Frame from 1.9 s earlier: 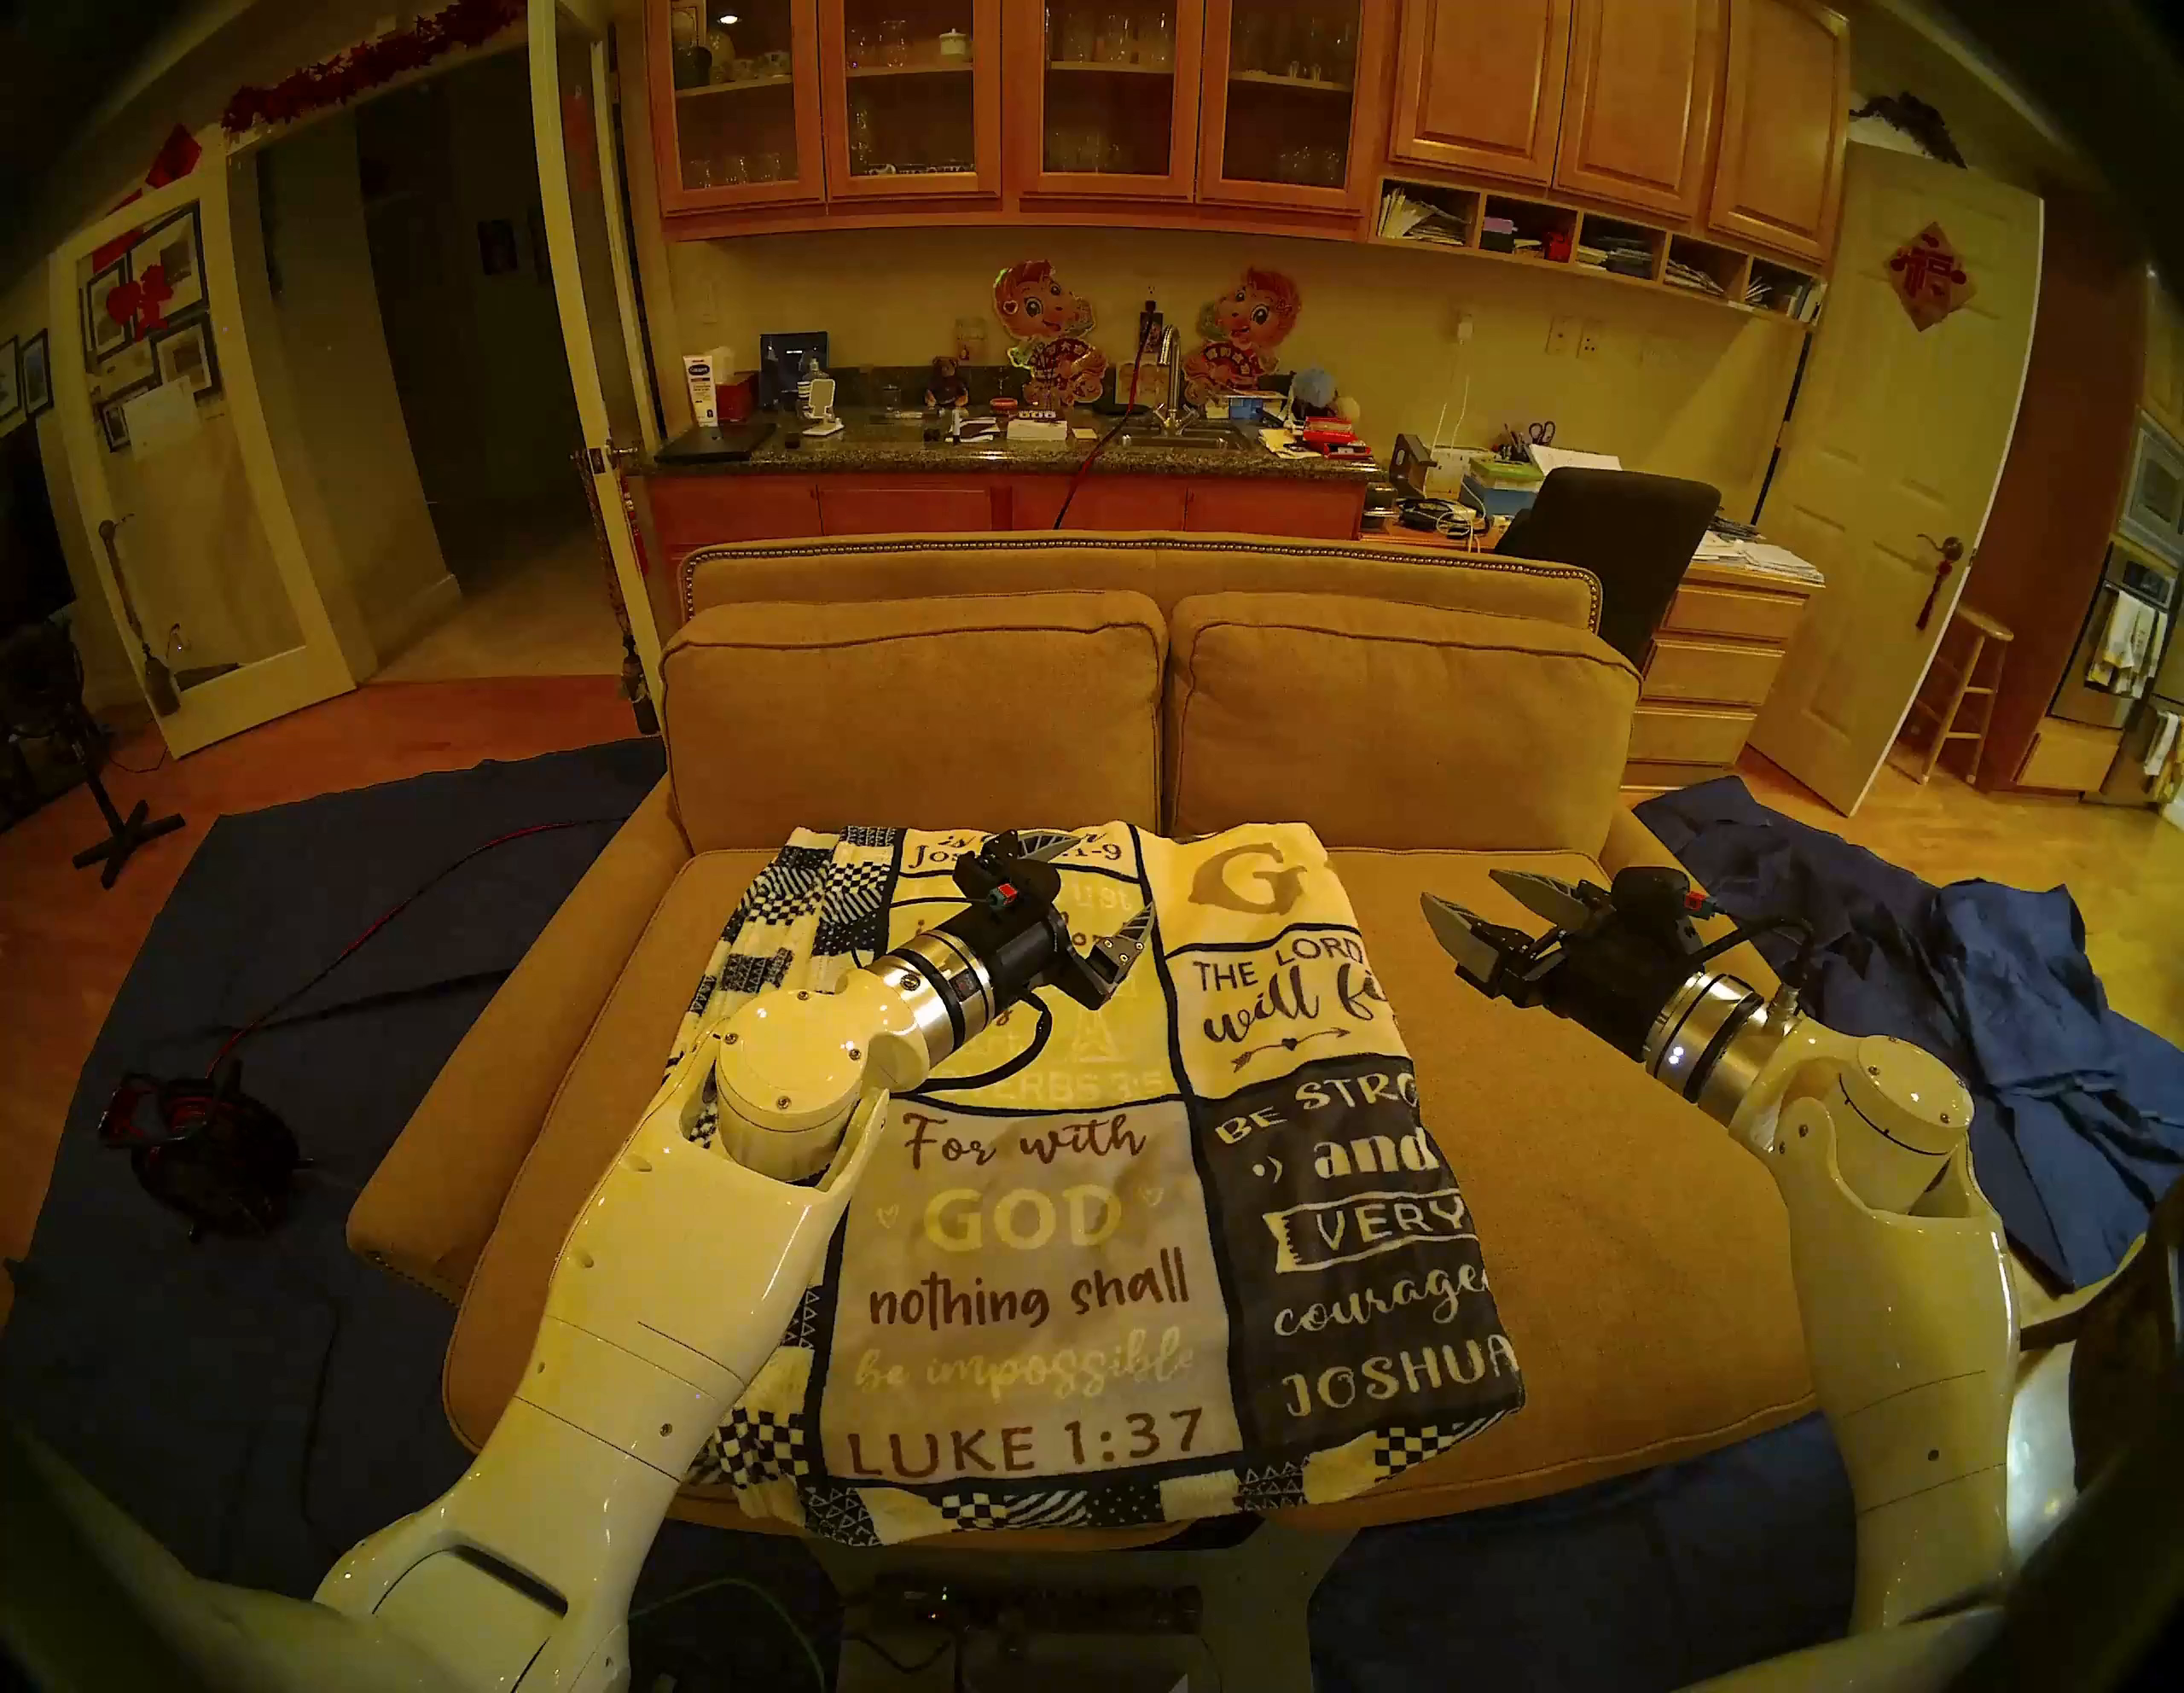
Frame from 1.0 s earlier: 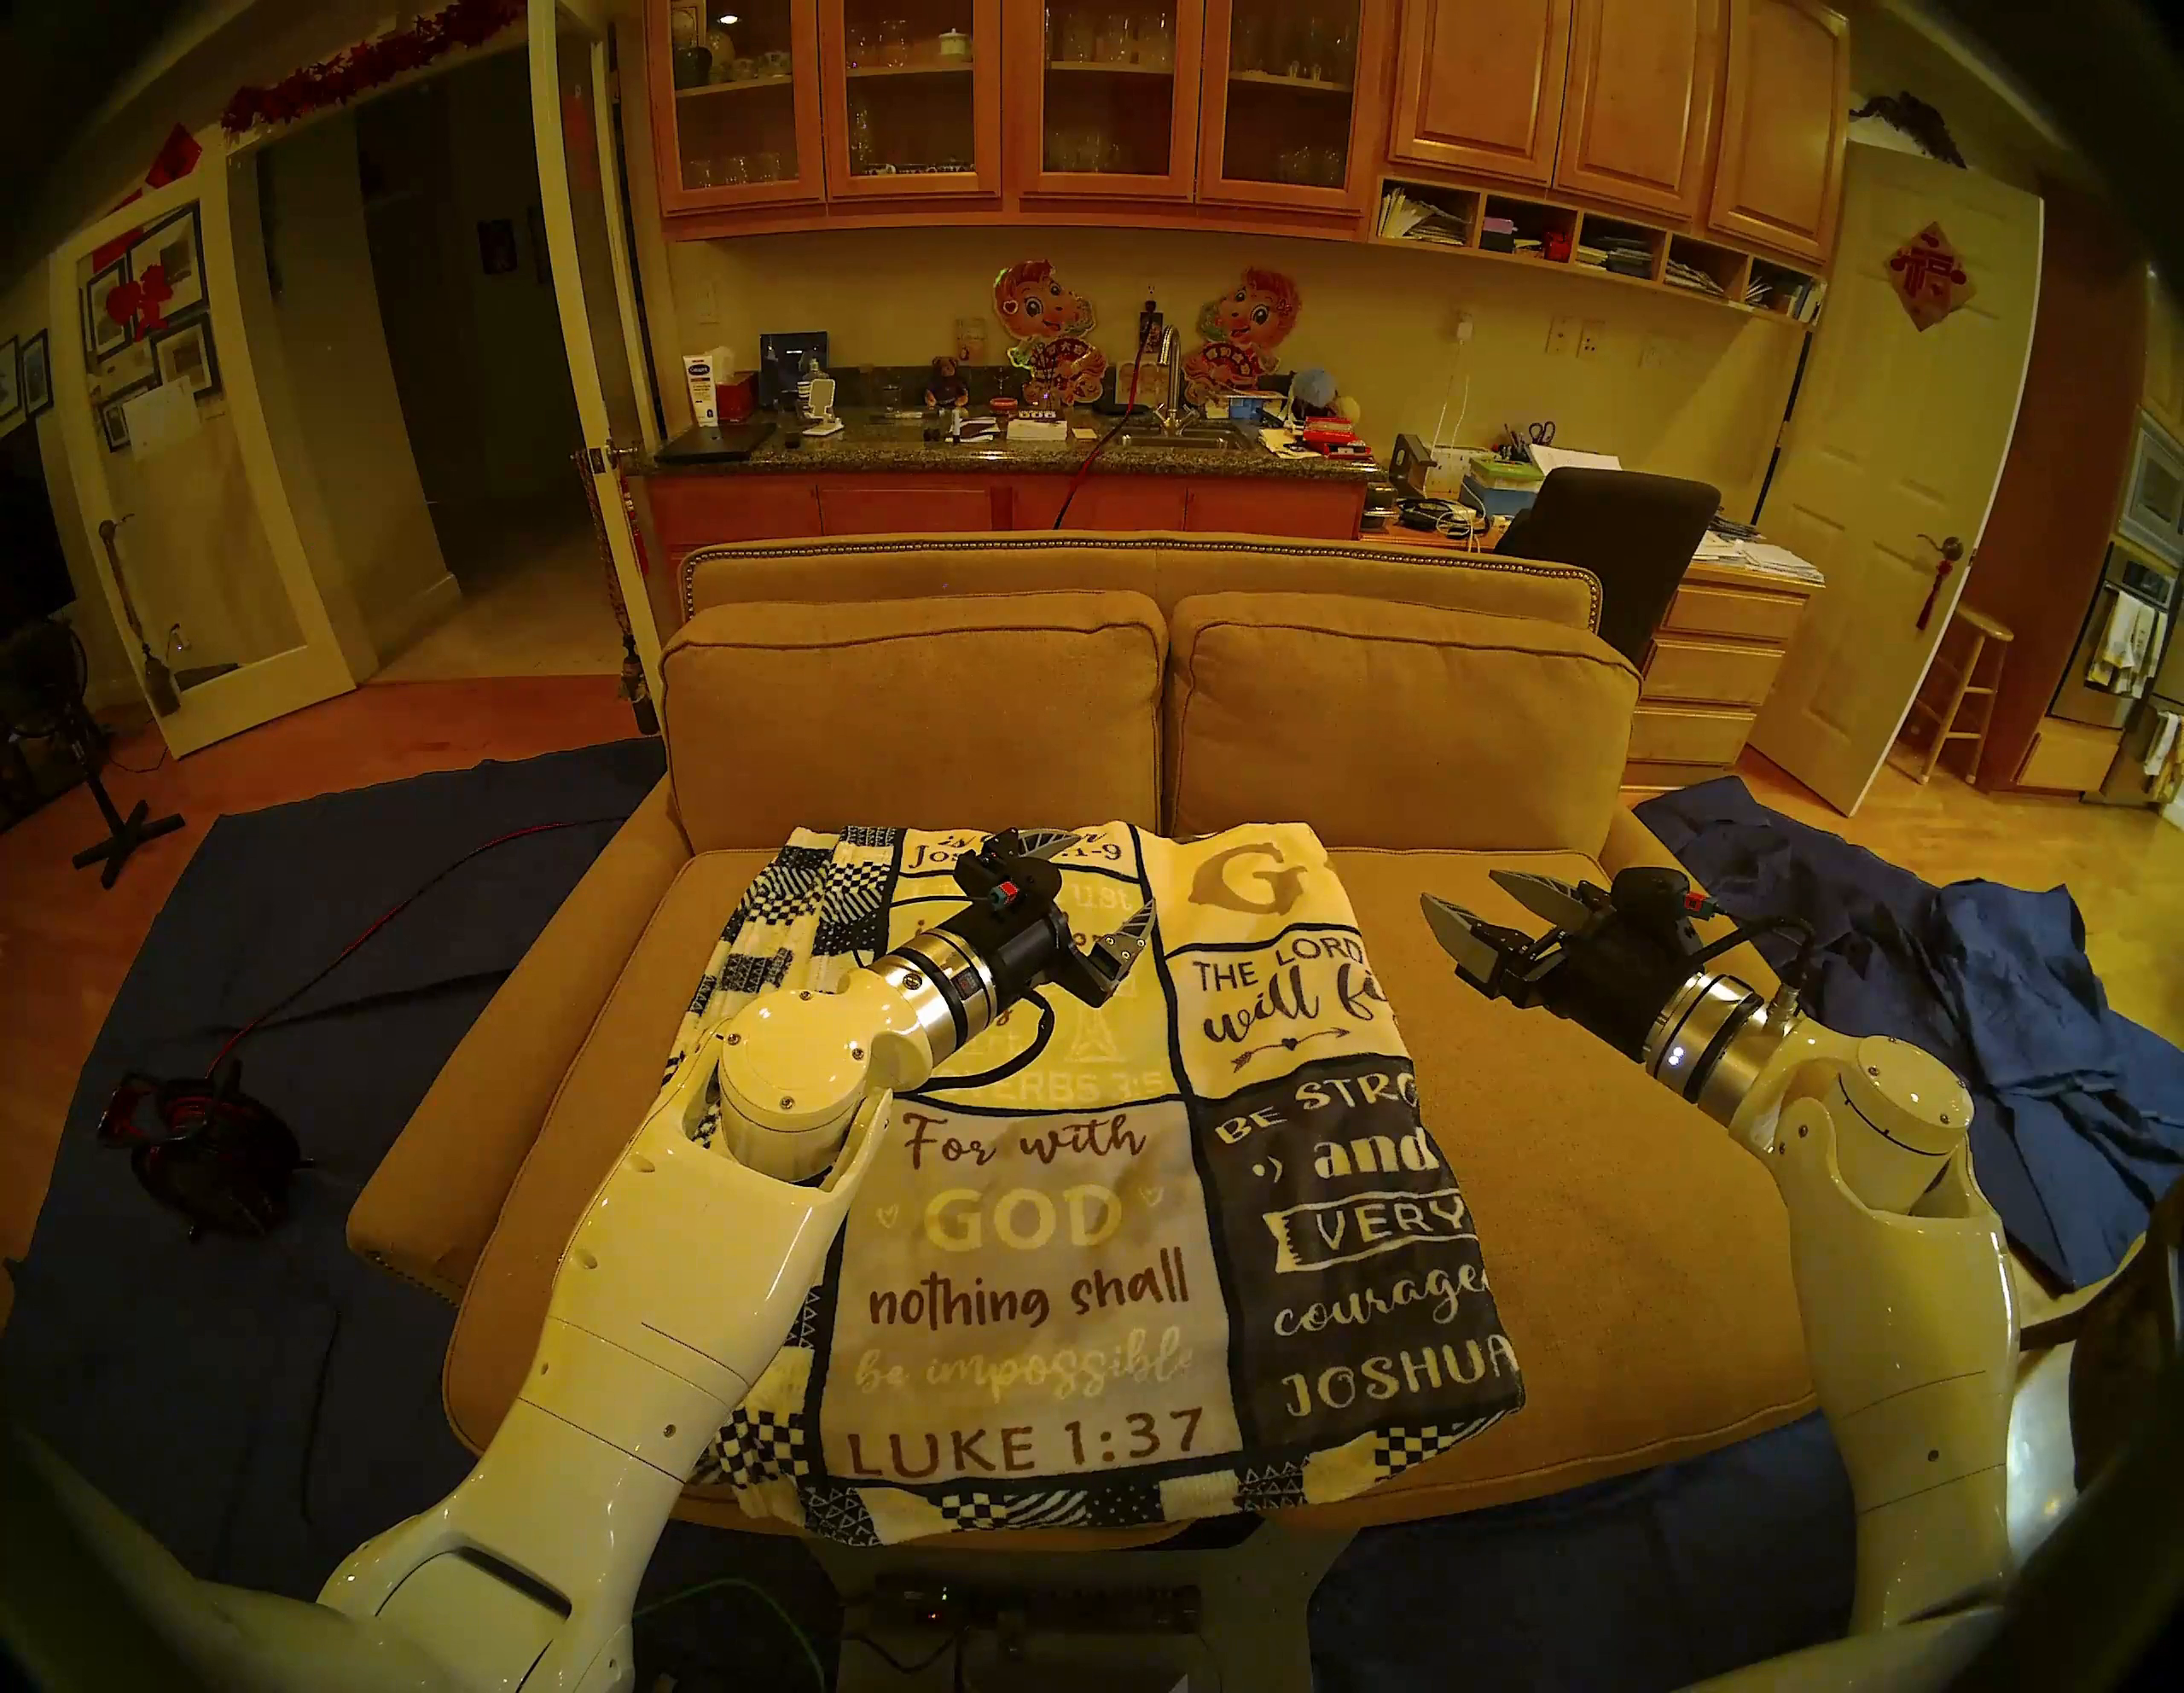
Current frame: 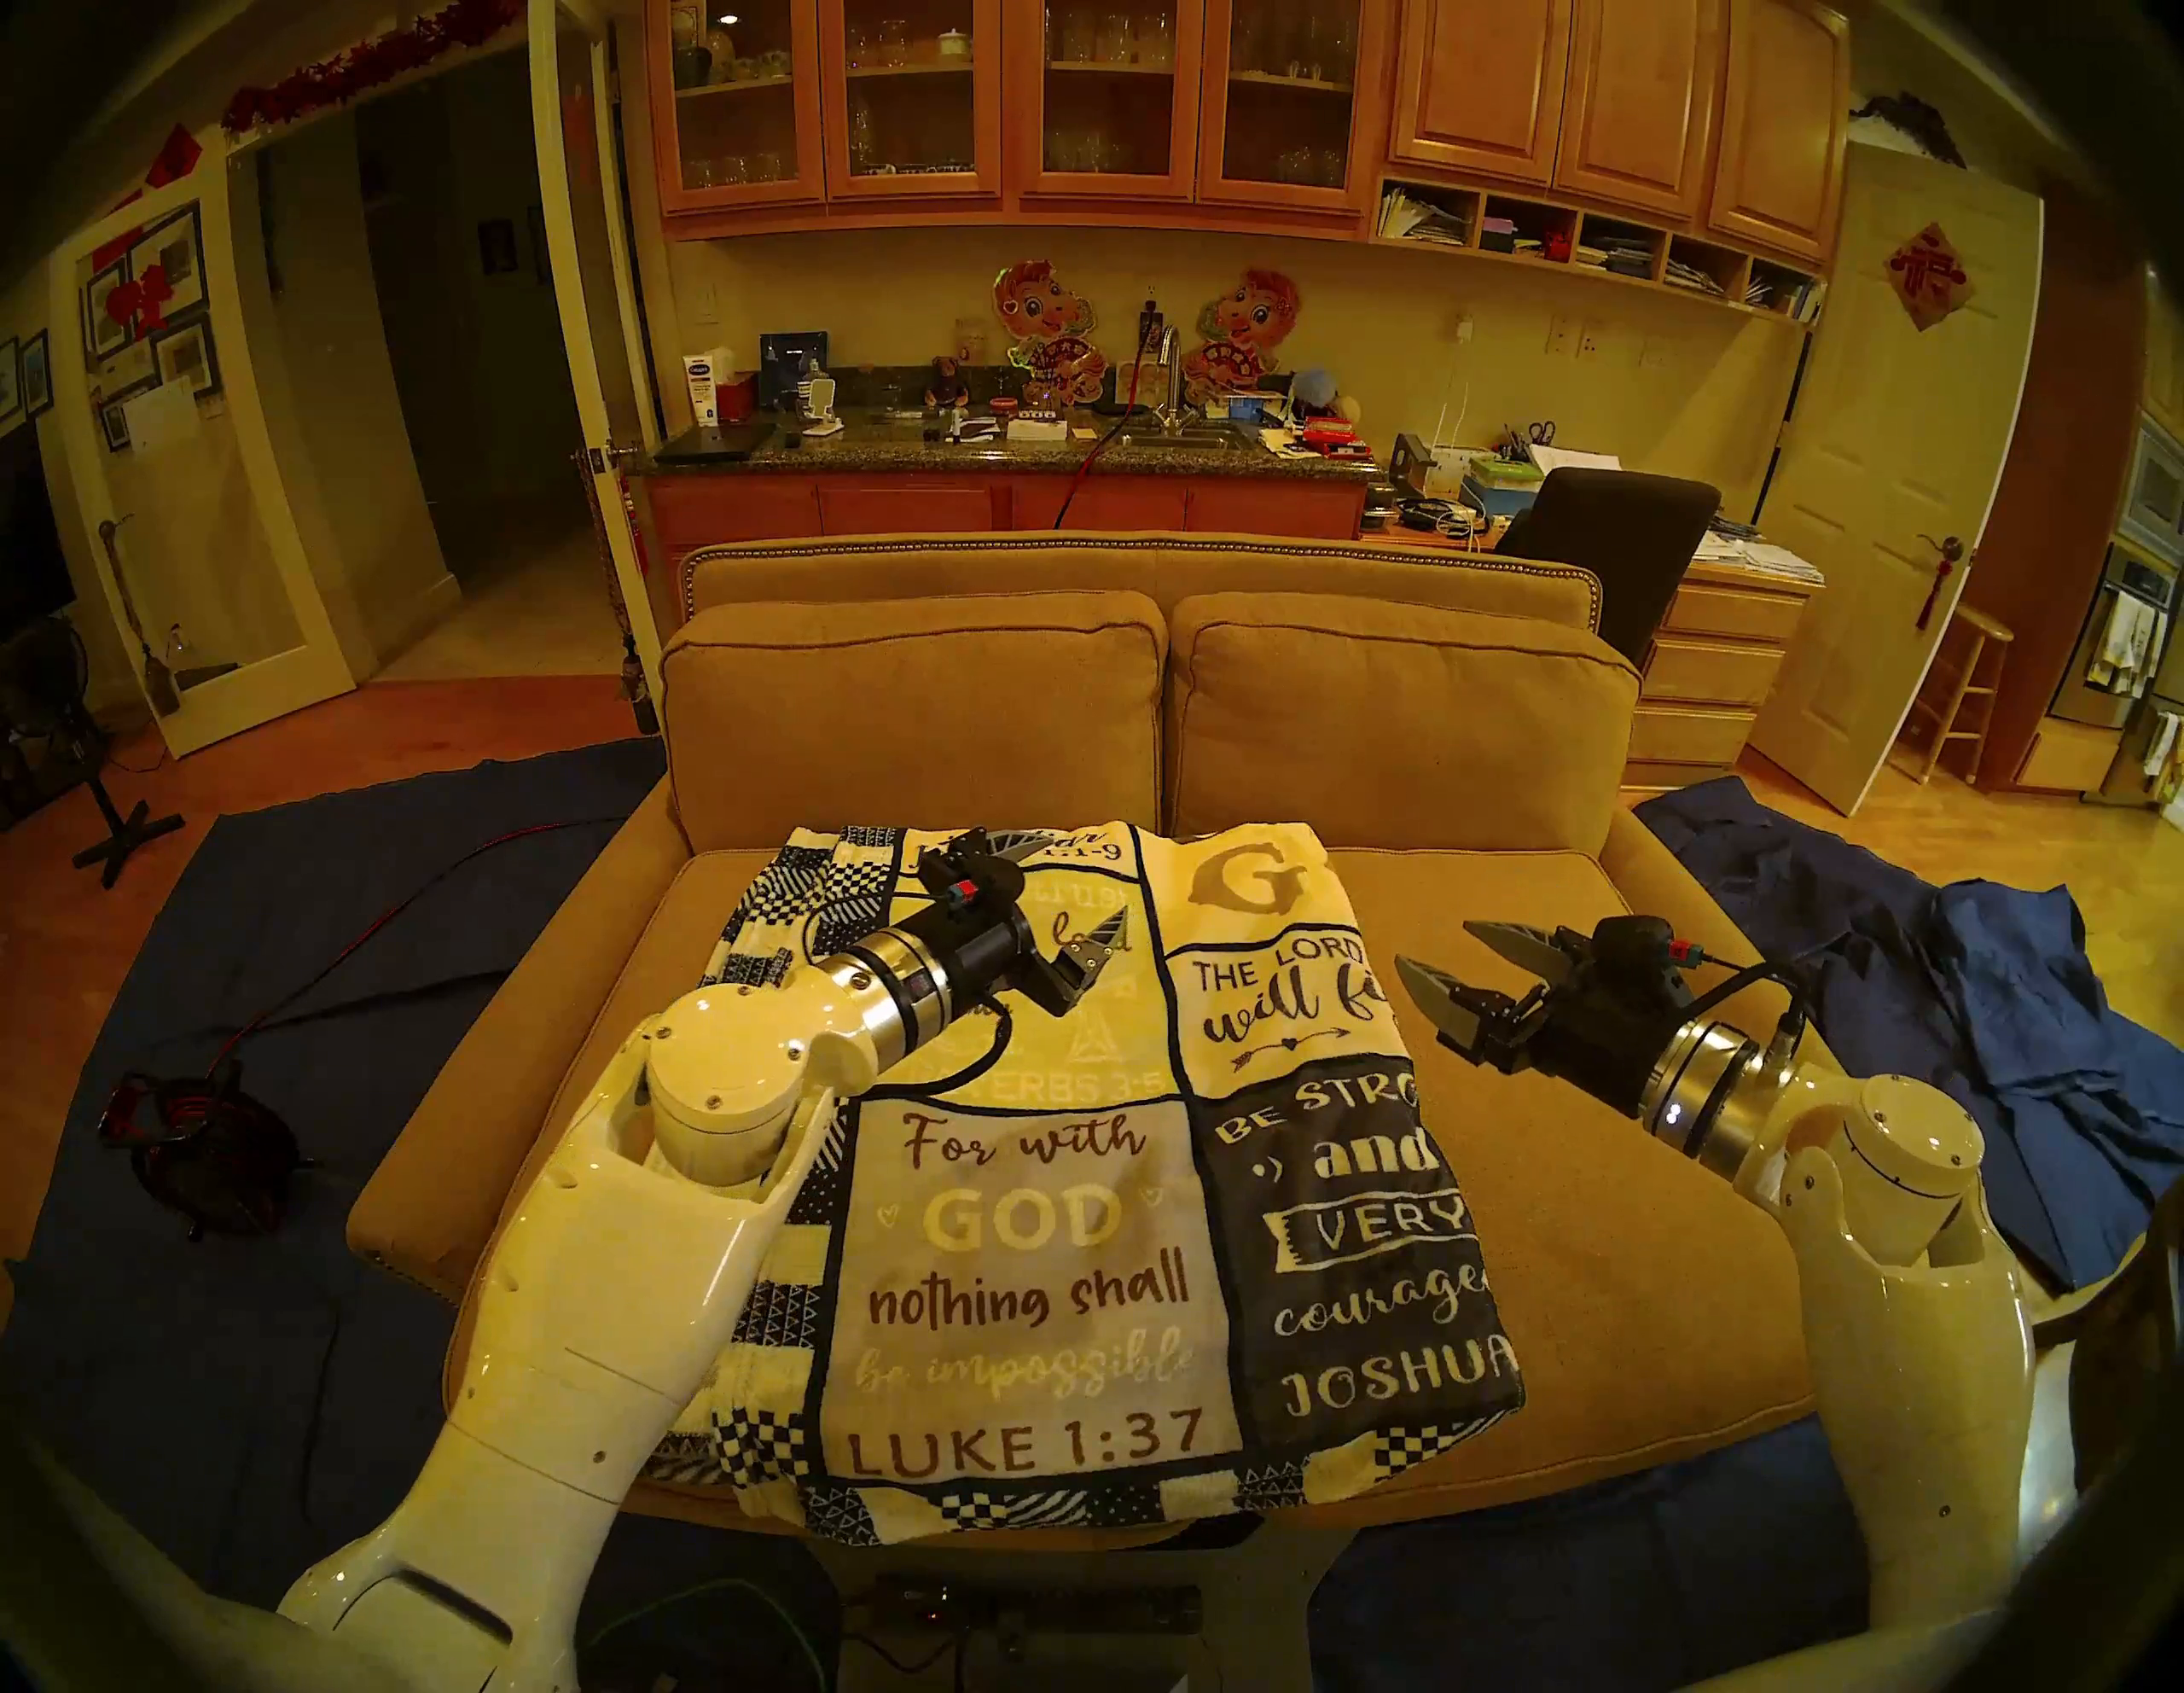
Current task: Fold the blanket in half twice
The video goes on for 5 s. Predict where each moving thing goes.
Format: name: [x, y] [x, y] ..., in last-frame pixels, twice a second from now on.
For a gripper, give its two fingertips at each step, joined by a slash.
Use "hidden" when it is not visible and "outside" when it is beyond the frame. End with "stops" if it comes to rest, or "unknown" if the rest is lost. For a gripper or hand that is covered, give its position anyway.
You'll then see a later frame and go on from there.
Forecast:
robot's left gripper: [1010, 861]/[1083, 930] [969, 920]/[1038, 985] [976, 895]/[1045, 956] [992, 883]/[1061, 939] [976, 886]/[1046, 939] [967, 884]/[1037, 937] [966, 889]/[1036, 944] [907, 894]/[981, 944] [789, 955]/[867, 996] [737, 972]/[820, 1006] [738, 969]/[822, 1001]
robot's right gripper: [1511, 960]/[1449, 996] [1516, 1076]/[1456, 1114] [1509, 1179]/[1453, 1212] [1472, 1095]/[1417, 1126] [1444, 1067]/[1386, 1087] [1438, 1063]/[1377, 1076] [1455, 1067]/[1400, 1078] [1463, 1053]/[1410, 1065] [1454, 1041]/[1403, 1056] stops

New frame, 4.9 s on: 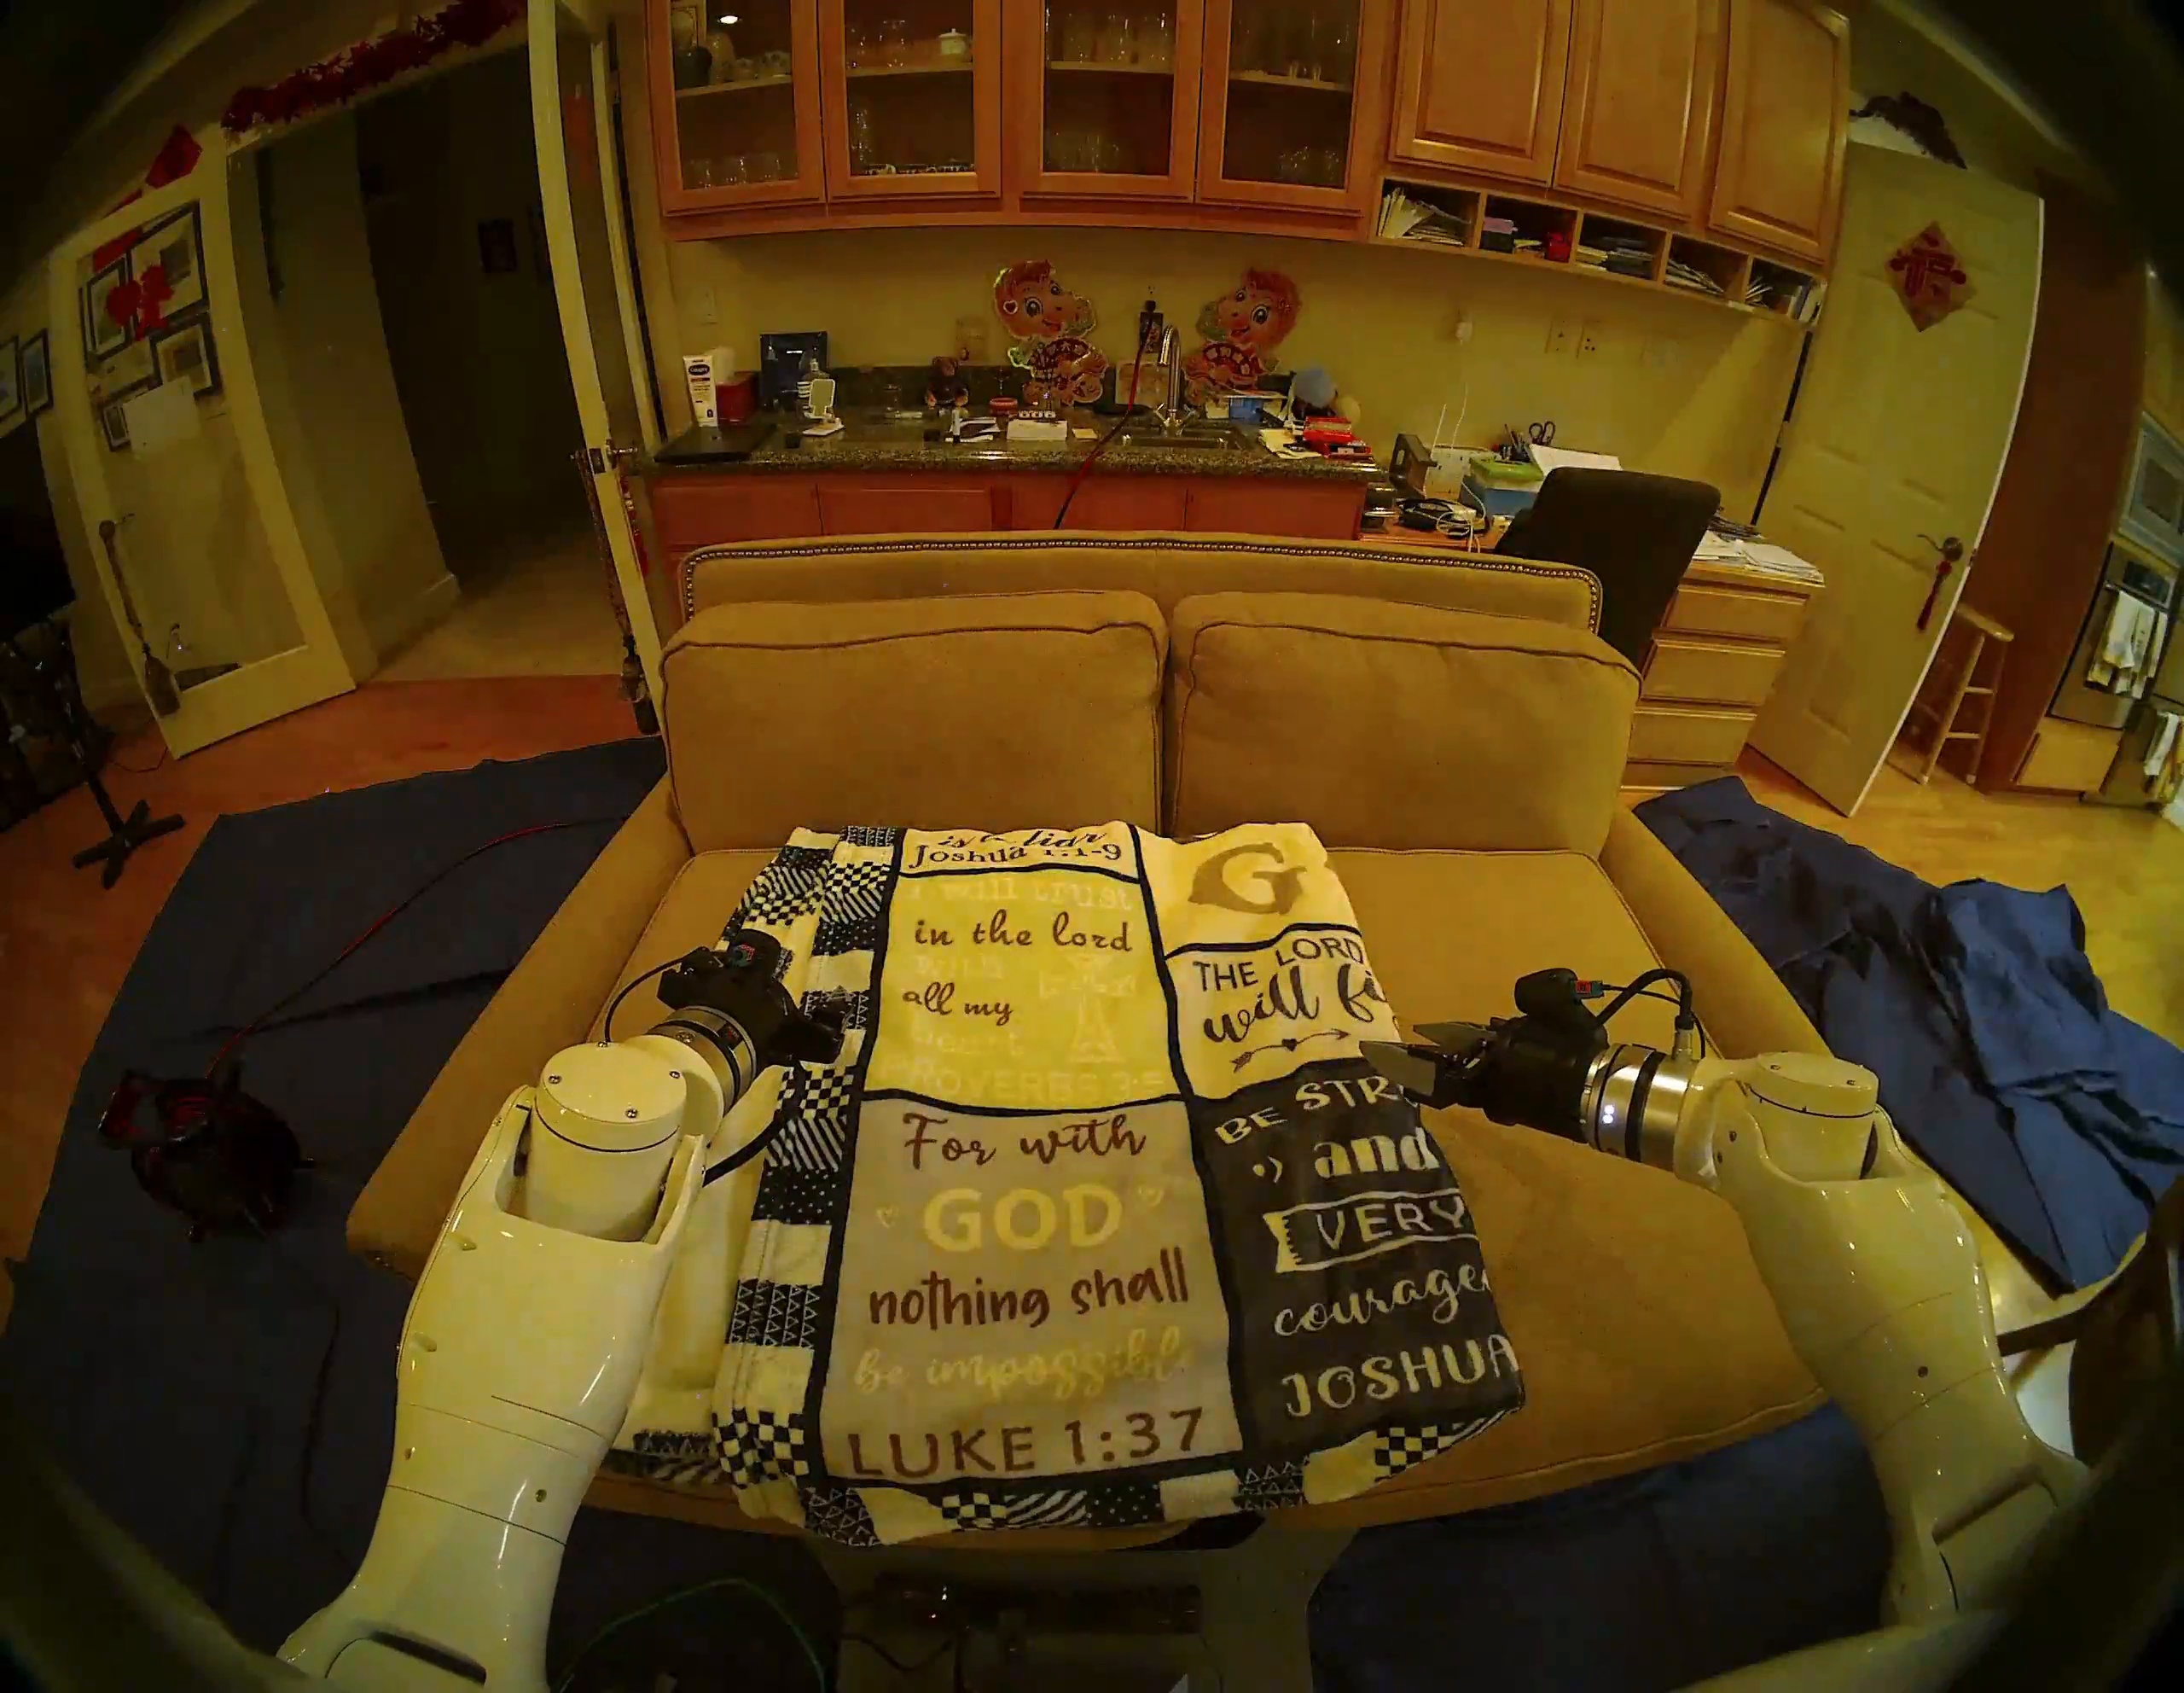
robot's left gripper: [738, 969]/[822, 1001] [712, 995]/[798, 1021] [635, 1050]/[723, 1066] [648, 1076]/[729, 1085] [652, 1074]/[730, 1078] [689, 1069]/[761, 1067] [700, 1069]/[769, 1065] [668, 1099]/[738, 1094] [694, 1088]/[762, 1081] [692, 1068]/[759, 1058] [701, 1064]/[767, 1055]

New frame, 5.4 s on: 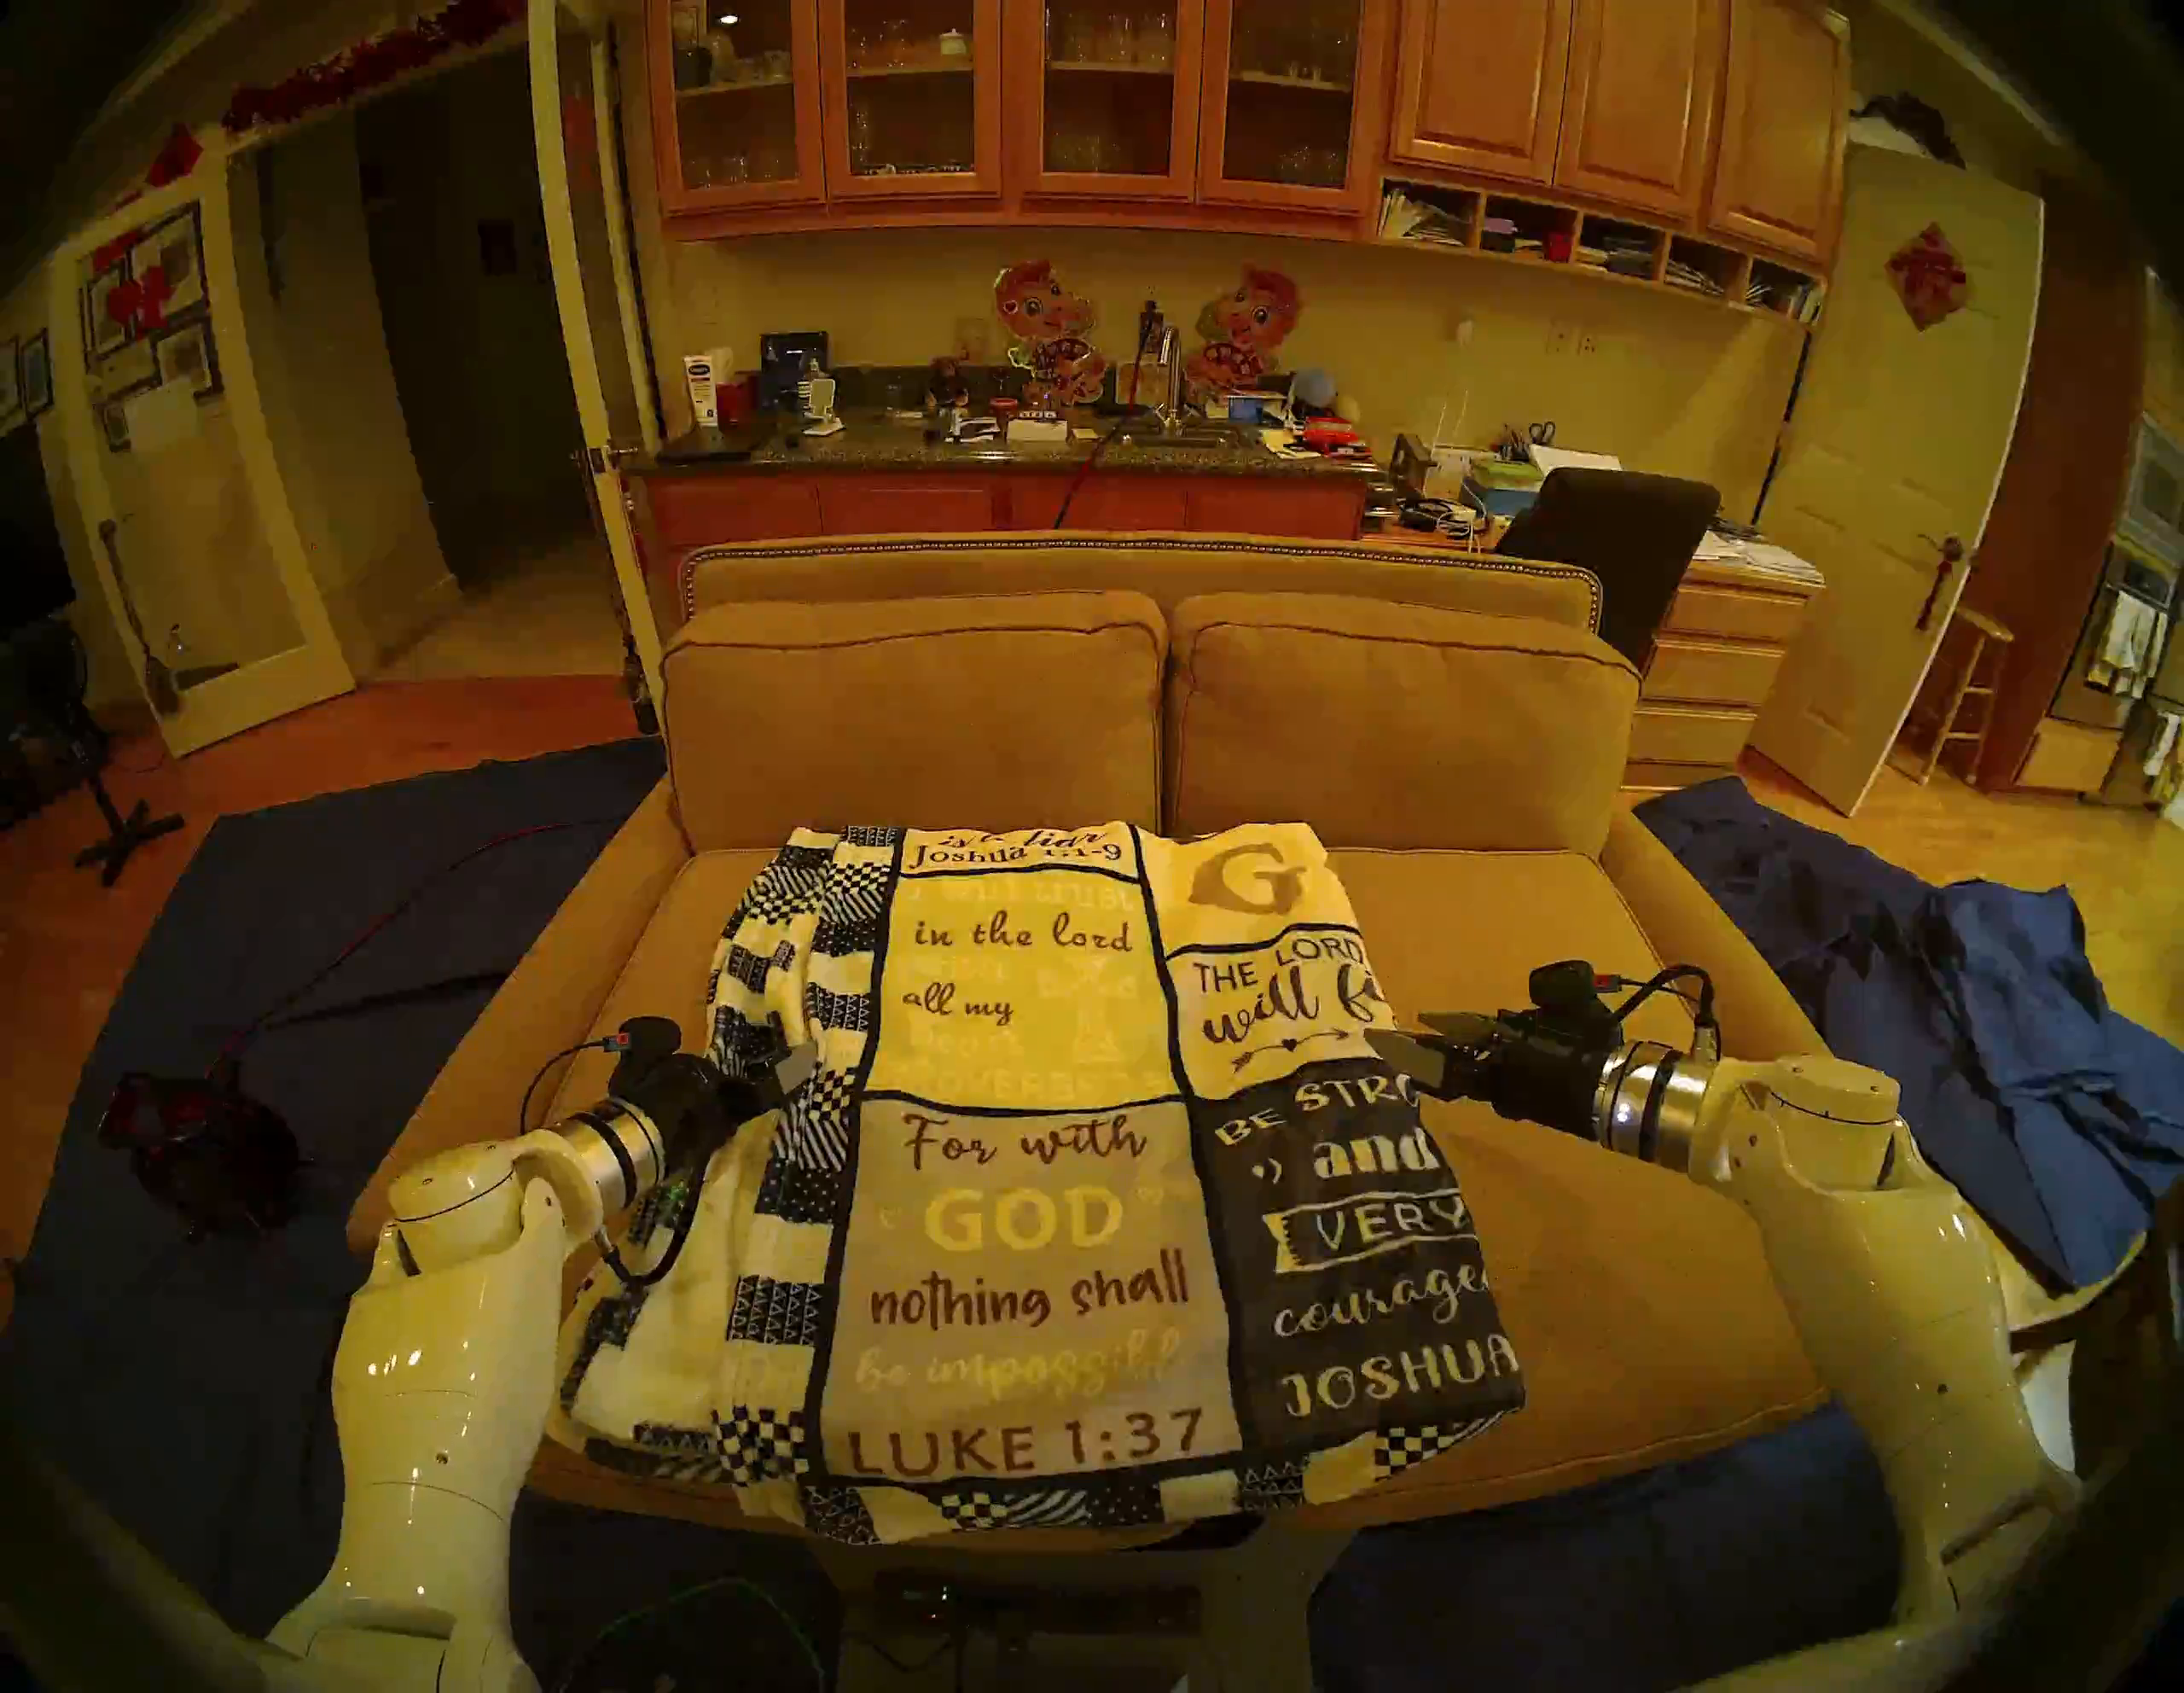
robot's left gripper: [721, 1064]/[786, 1056] [751, 1064]/[814, 1055] [788, 1056]/[851, 1051] [799, 1054]/[860, 1048] [808, 1053]/[847, 1048] [823, 1051]/[836, 1050] [824, 1051]/[836, 1050] [824, 1051]/[836, 1050] [824, 1051]/[836, 1050] [822, 1047]/[834, 1046] [817, 1017]/[828, 1016]
robot's right gripper: [1463, 1031]/[1414, 1047] [1463, 1028]/[1415, 1044] [1469, 1050]/[1420, 1063] [1480, 1064]/[1429, 1075] [1474, 1033]/[1423, 1044] [1465, 1031]/[1414, 1039] [1448, 1051]/[1400, 1060] [1405, 1047]/[1359, 1056] [1375, 1056]/[1332, 1064] [1357, 1054]/[1352, 1055] [1413, 1001]/[1409, 1003]

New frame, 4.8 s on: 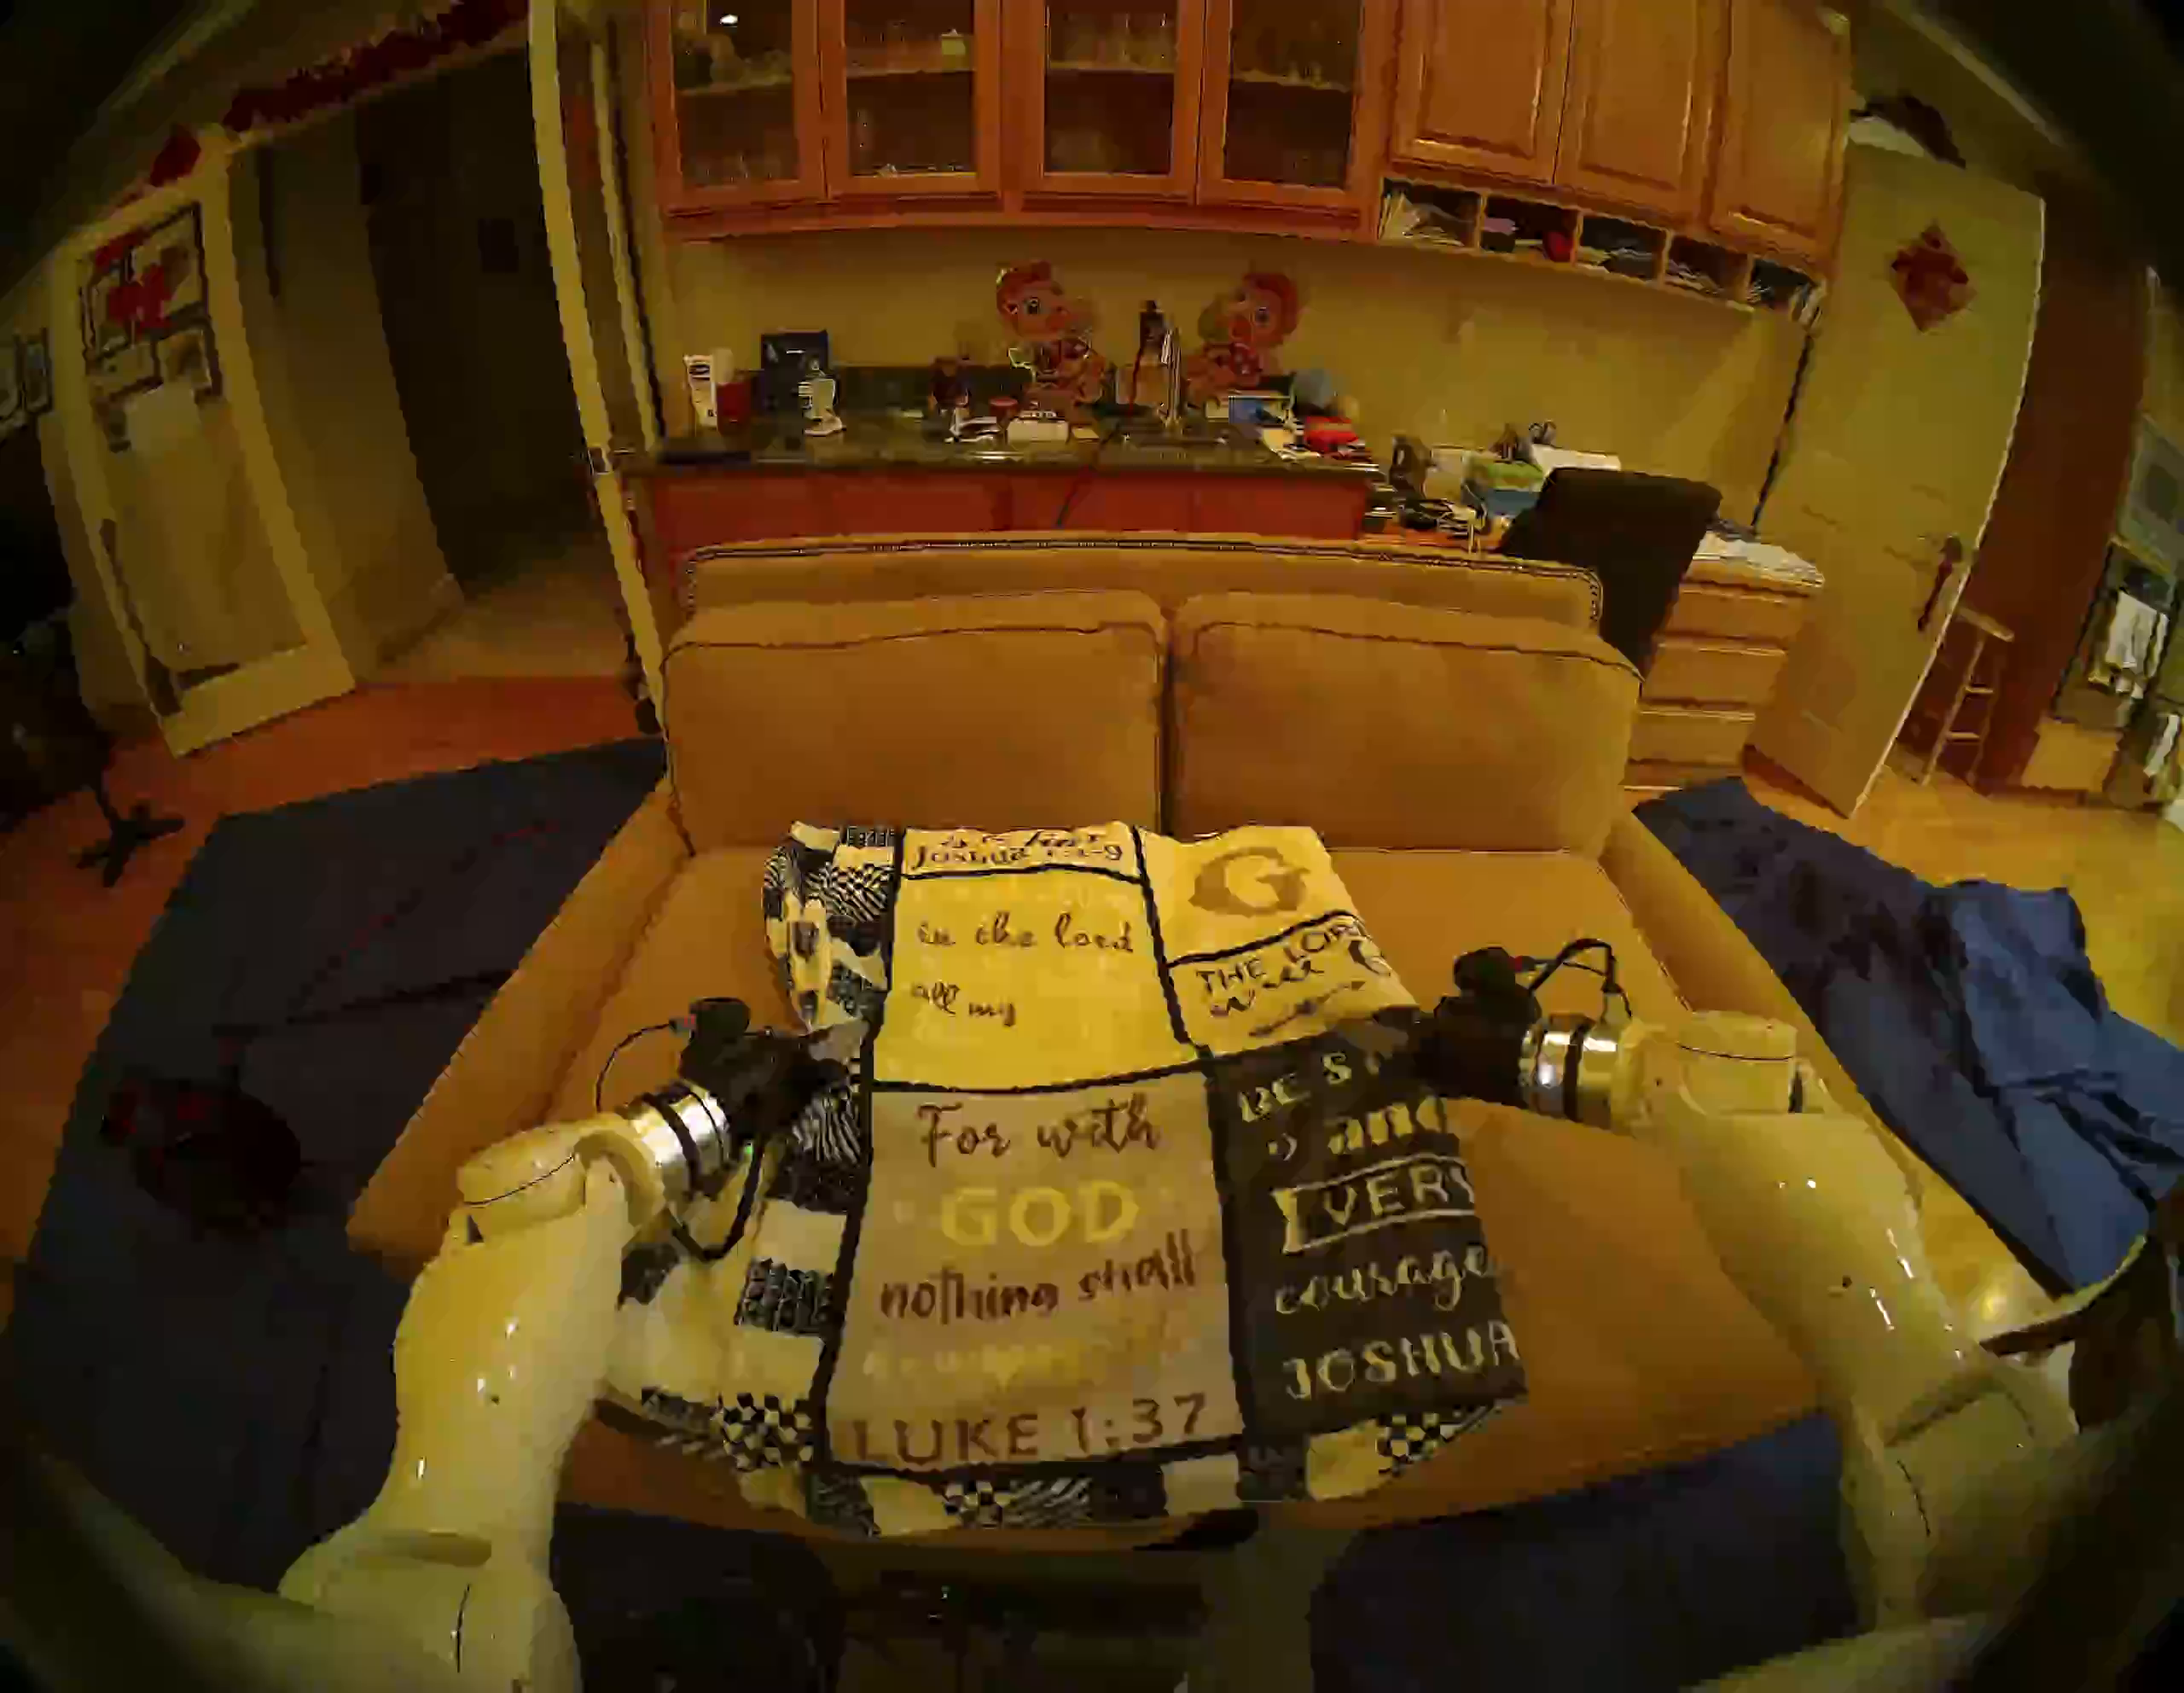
patchwork blanket with printed text: [1089, 1171] [1113, 1147] [1153, 1137] [1201, 1136] [1267, 1134] [1333, 1146] [1391, 1159] [1419, 1196] [1412, 1206] [1403, 1205] [1397, 1196]
robot's left gripper: [817, 1037]/[828, 1036] [834, 981]/[845, 981] [883, 951]/[895, 954] [872, 937]/[883, 941] [868, 960]/[880, 968] [847, 966]/[859, 978] [855, 865]/[871, 879] [876, 865]/[894, 883] [830, 892]/[848, 912] [833, 923]/[849, 945] [864, 933]/[881, 945]
robot's right gripper: [1389, 1025]/[1384, 1026] [1455, 957]/[1452, 960] [1552, 896]/[1549, 899] [1650, 889]/[1646, 893] [1748, 871]/[1745, 877] [1878, 914]/[1876, 923] [1985, 990]/[1984, 1002] [2006, 1048]/[2004, 1060] outside outside [1983, 947]/[1981, 957]

